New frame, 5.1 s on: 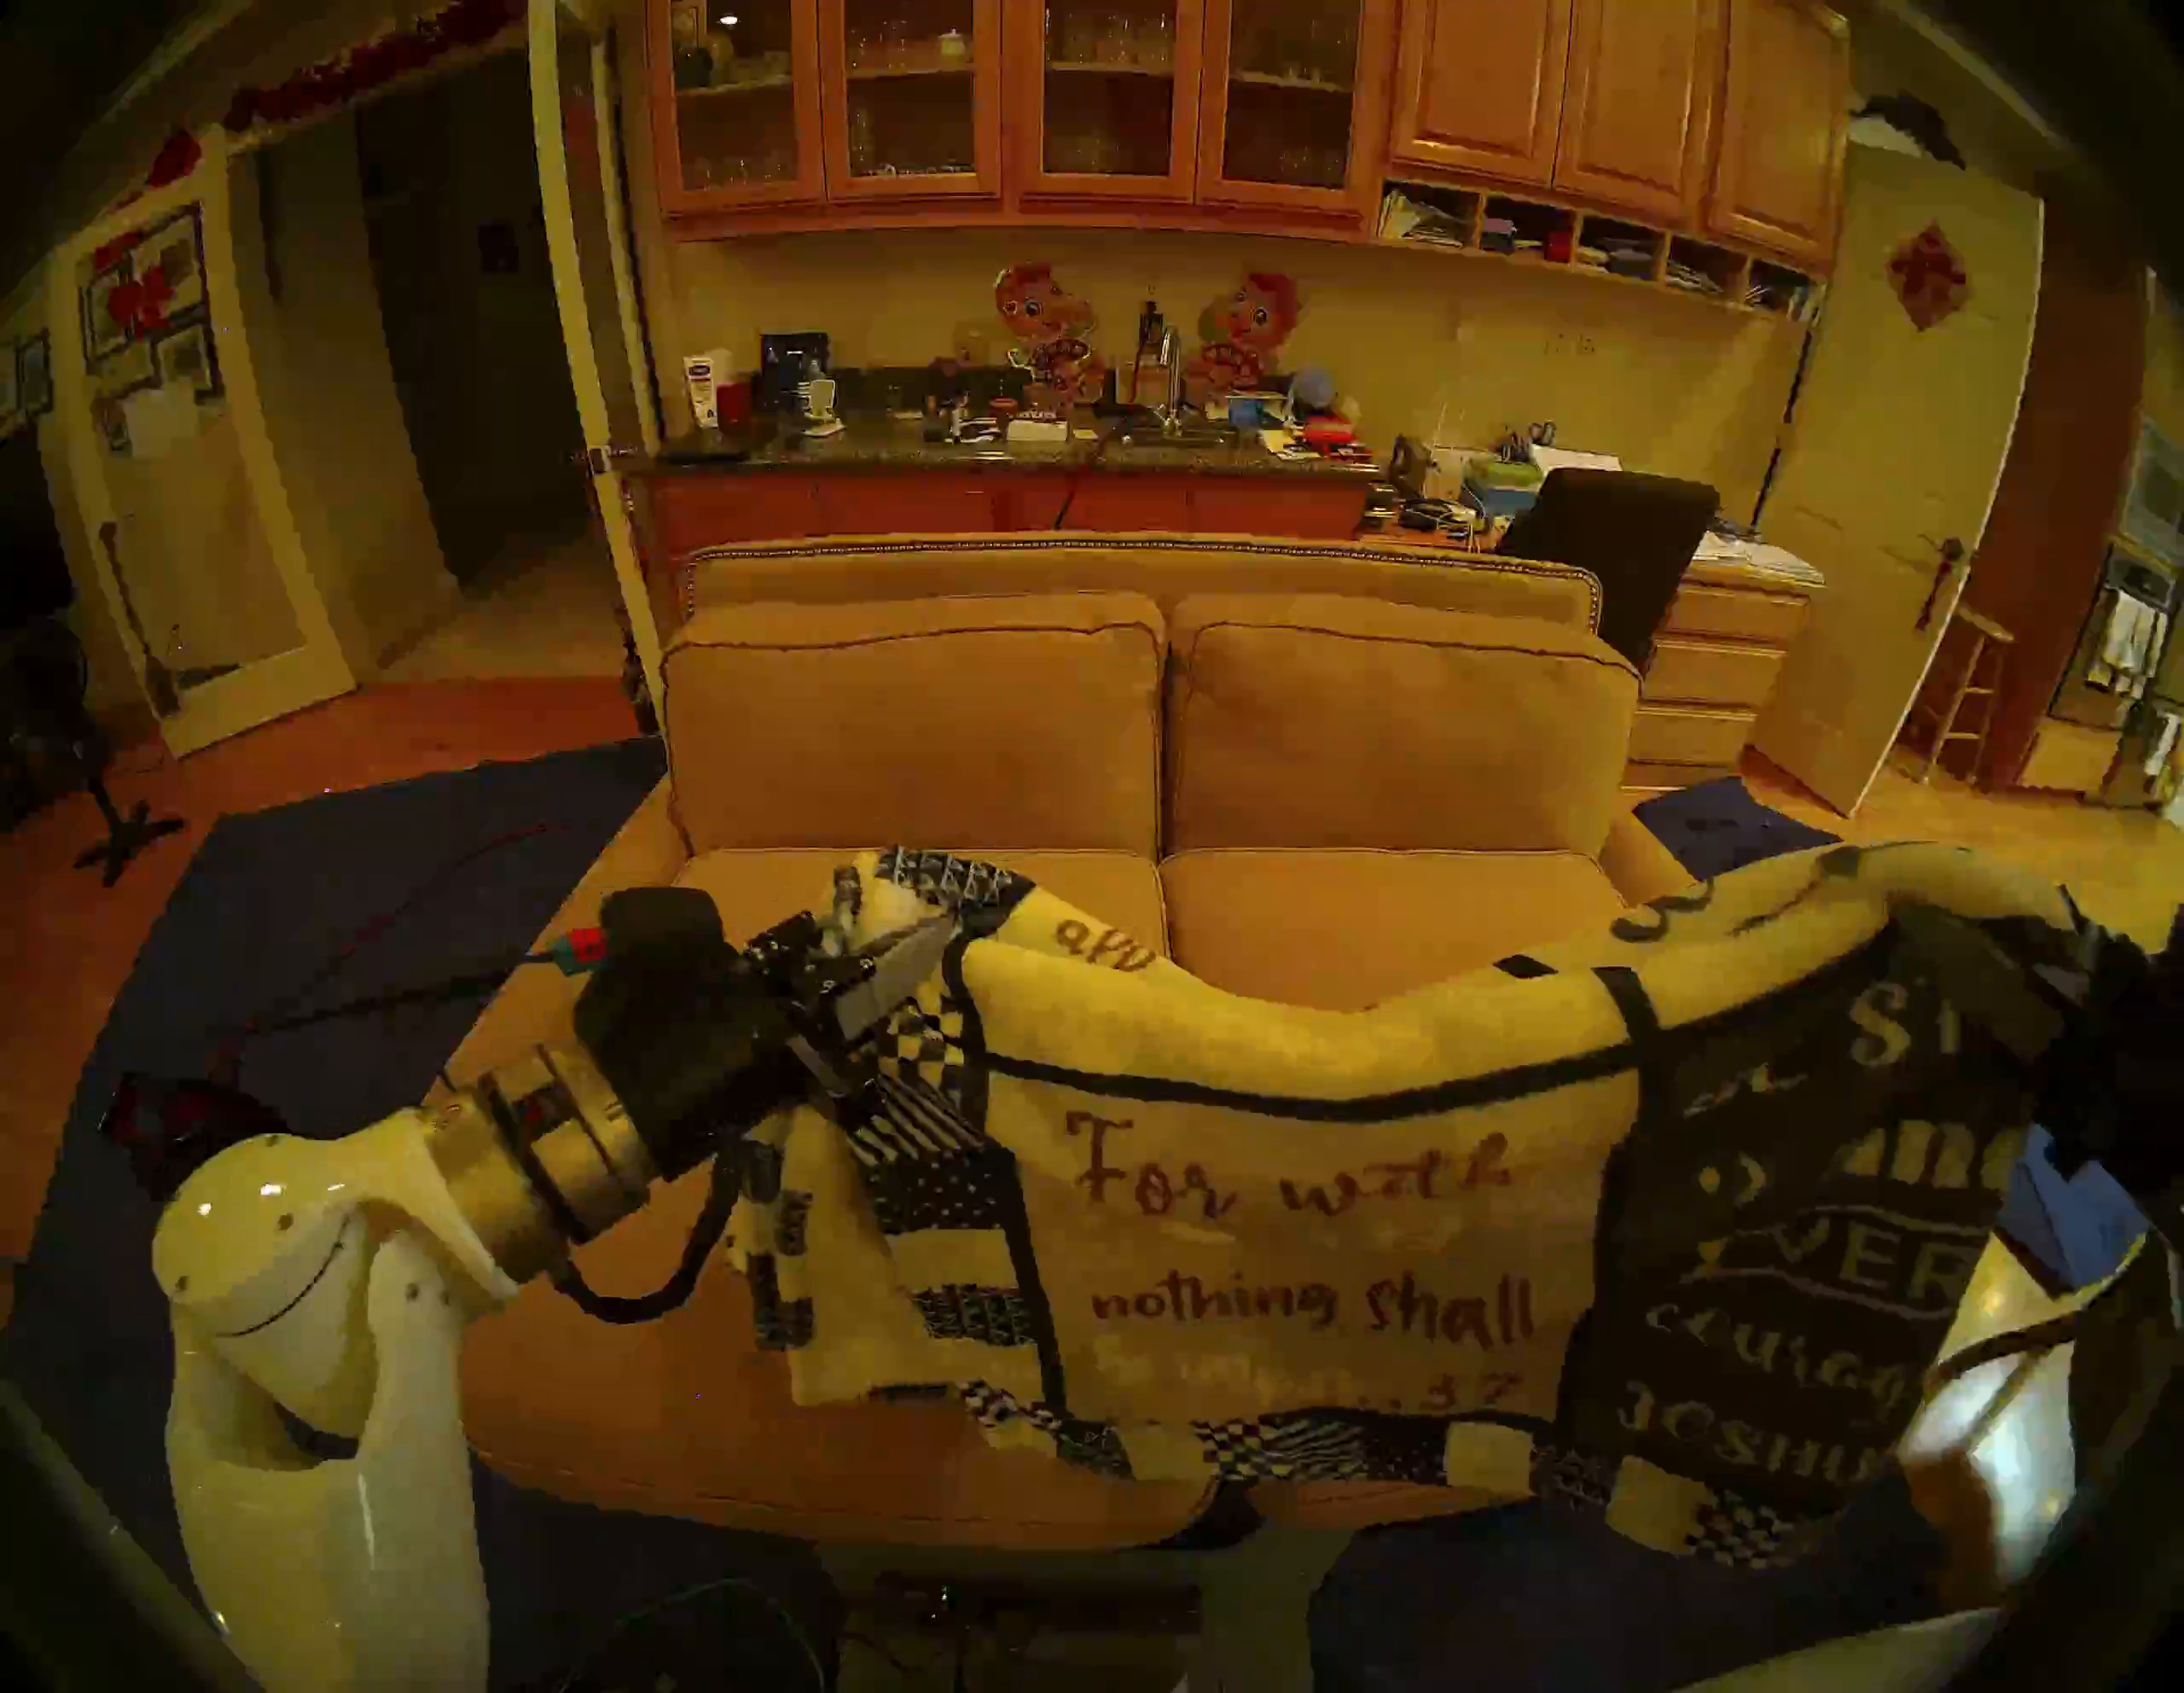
patchwork blanket with printed text: [1396, 1195] [1362, 1192] [1316, 1178] [1282, 1163] [1269, 1153] stops
robot's left gripper: [877, 954]/[893, 964] [907, 978]/[923, 984] [922, 954]/[938, 959] [933, 951]/[947, 955] [941, 936]/[954, 939] [956, 934]/[969, 937] [968, 944]/[980, 947] [978, 958]/[990, 960] [961, 955]/[1008, 962] [948, 948]/[1012, 957] [945, 932]/[1008, 939]
robot's right gripper: [1954, 948]/[1952, 957] [1827, 947]/[1825, 954] [1732, 934]/[1728, 939] [1676, 926]/[1671, 930] [1635, 919]/[1629, 923] [1613, 920]/[1607, 924] [1596, 928]/[1590, 931] [1578, 938]/[1571, 940] [1569, 931]/[1563, 933] [1561, 918]/[1555, 920] [1547, 913]/[1540, 915]

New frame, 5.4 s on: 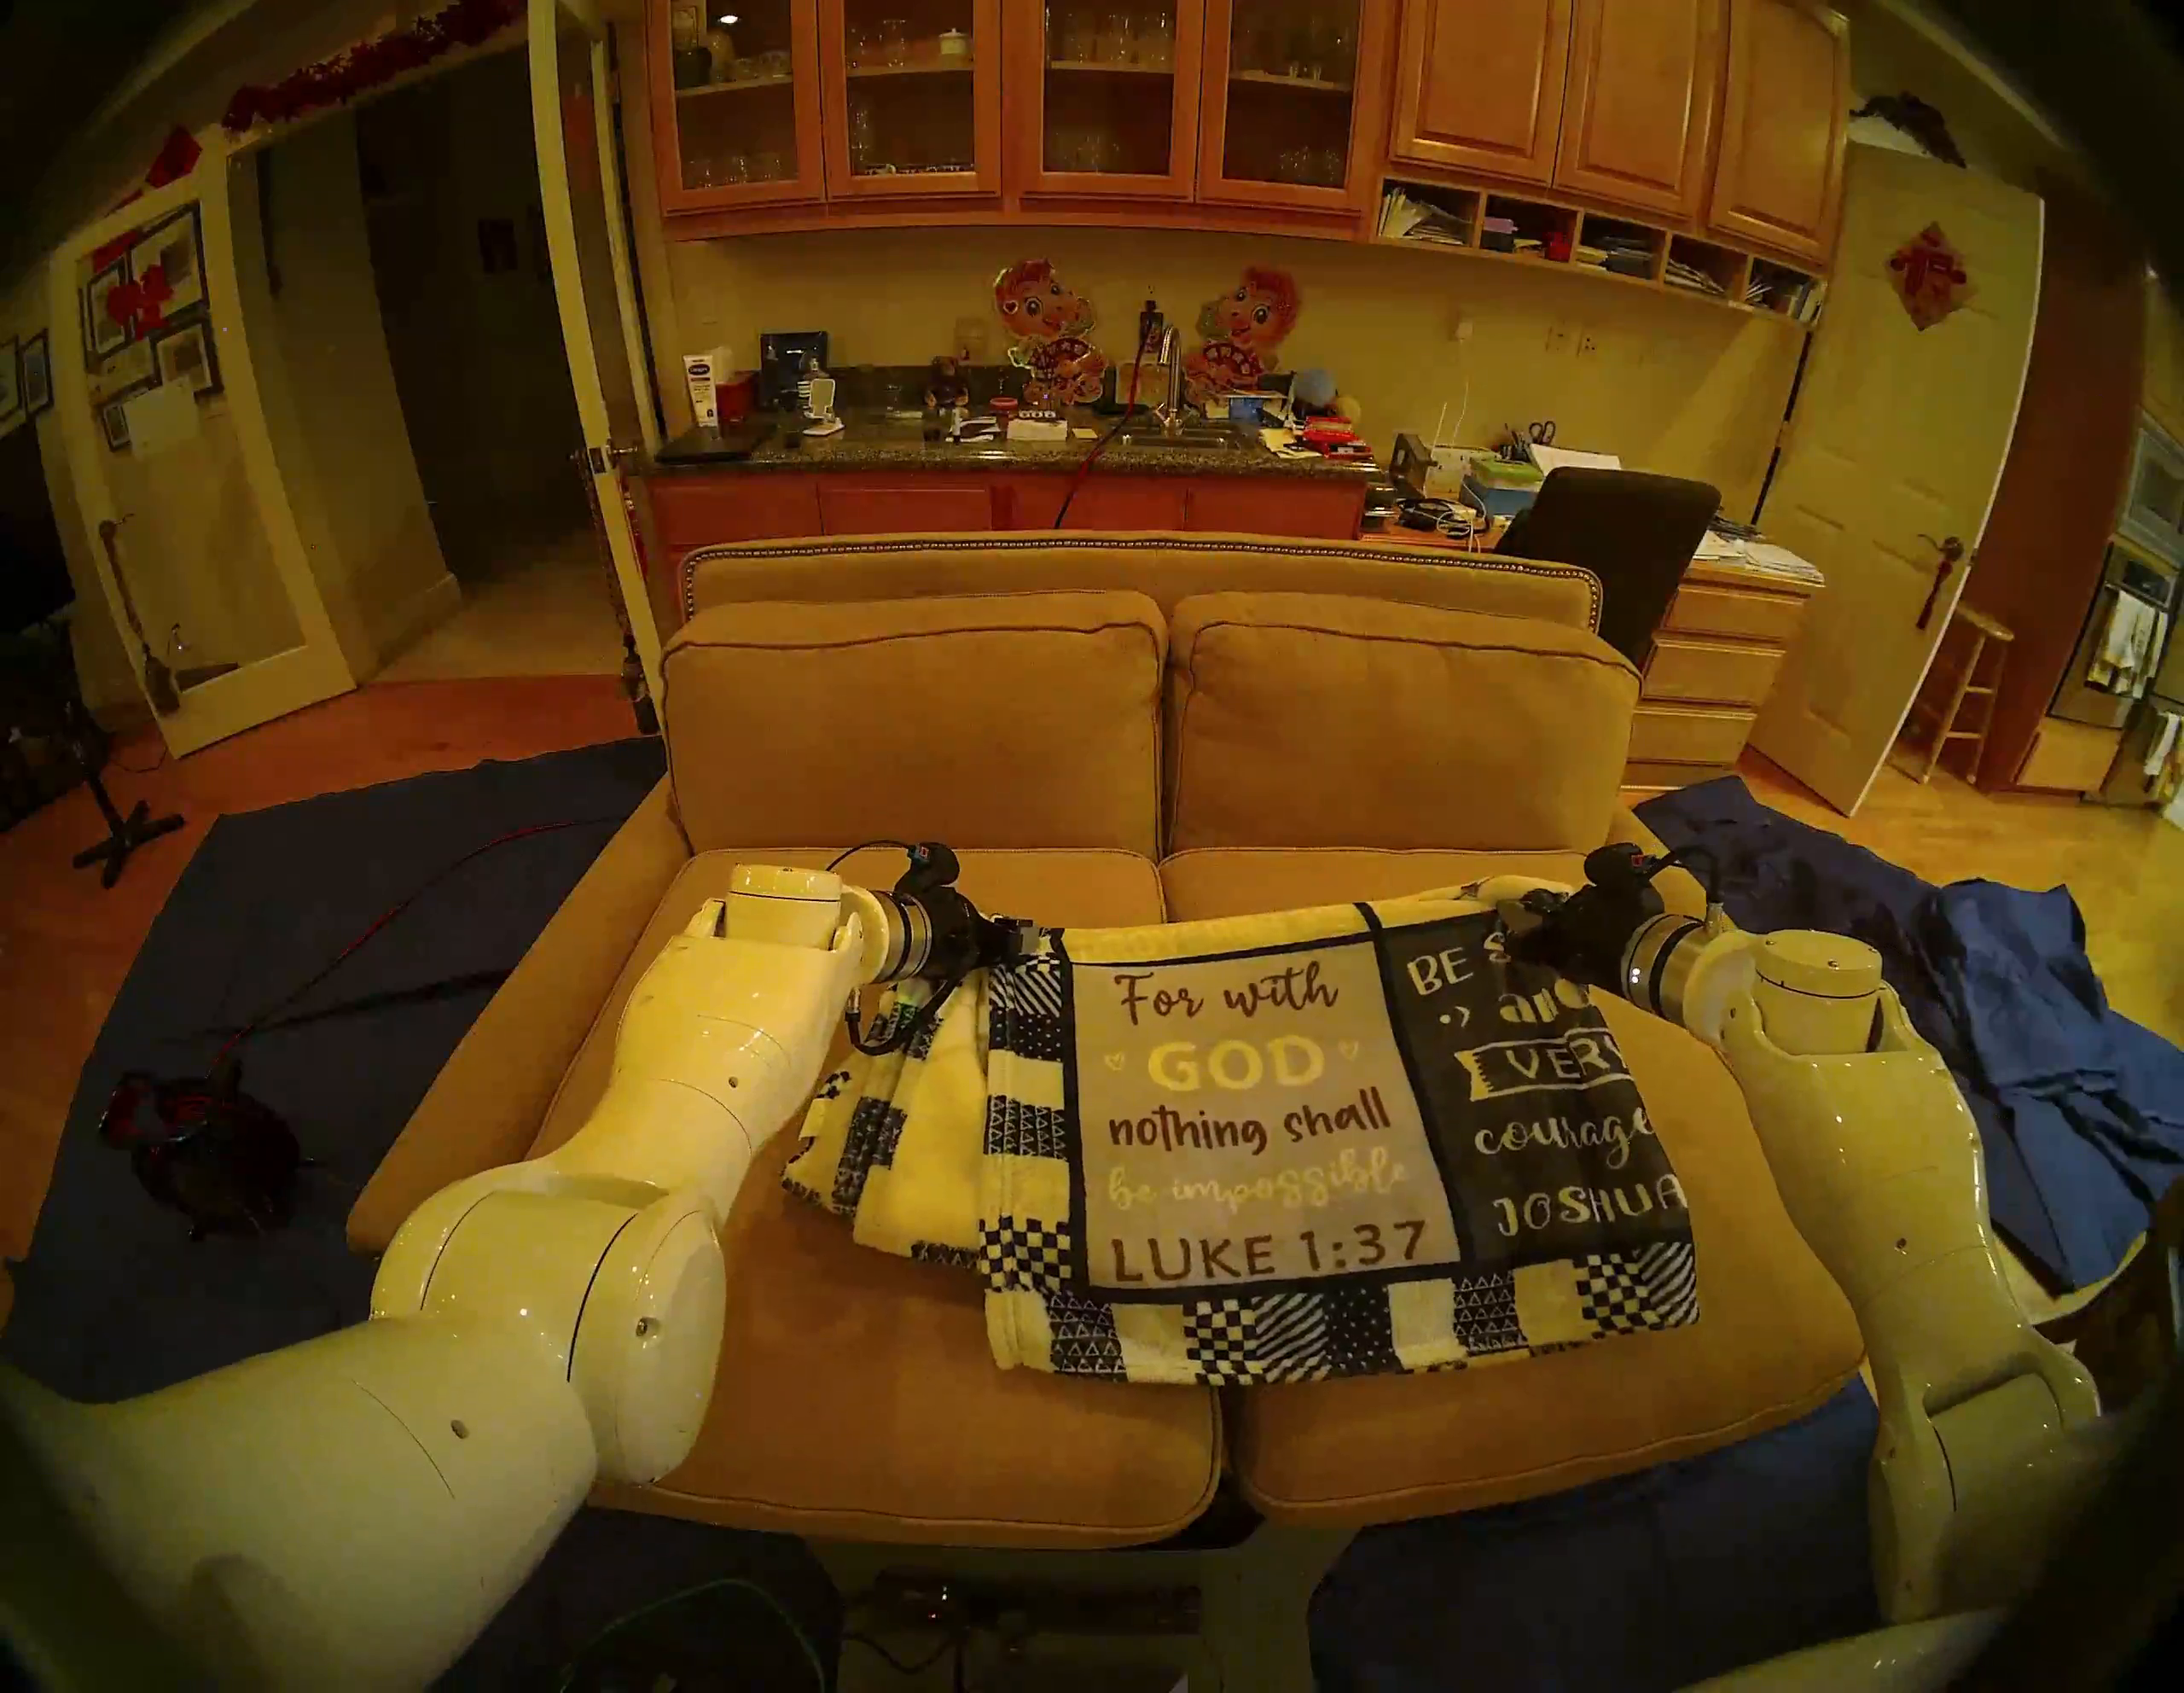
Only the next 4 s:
robot's left gripper: [954, 922]/[1016, 931] [974, 883]/[1037, 902] [951, 903]/[1013, 928] [915, 877]/[980, 907] [901, 884]/[971, 915] [892, 905]/[964, 933] [939, 947]/[1008, 987] [962, 948]/[1034, 1000] [947, 949]/[1023, 1002]
robot's right gripper: [1537, 912]/[1530, 913] [1529, 906]/[1522, 906] [1517, 909]/[1510, 910] [1512, 915]/[1505, 916] [1526, 909]/[1511, 911] [1571, 911]/[1514, 920] [1626, 898]/[1570, 911] [1633, 884]/[1584, 906] [1667, 869]/[1618, 898]

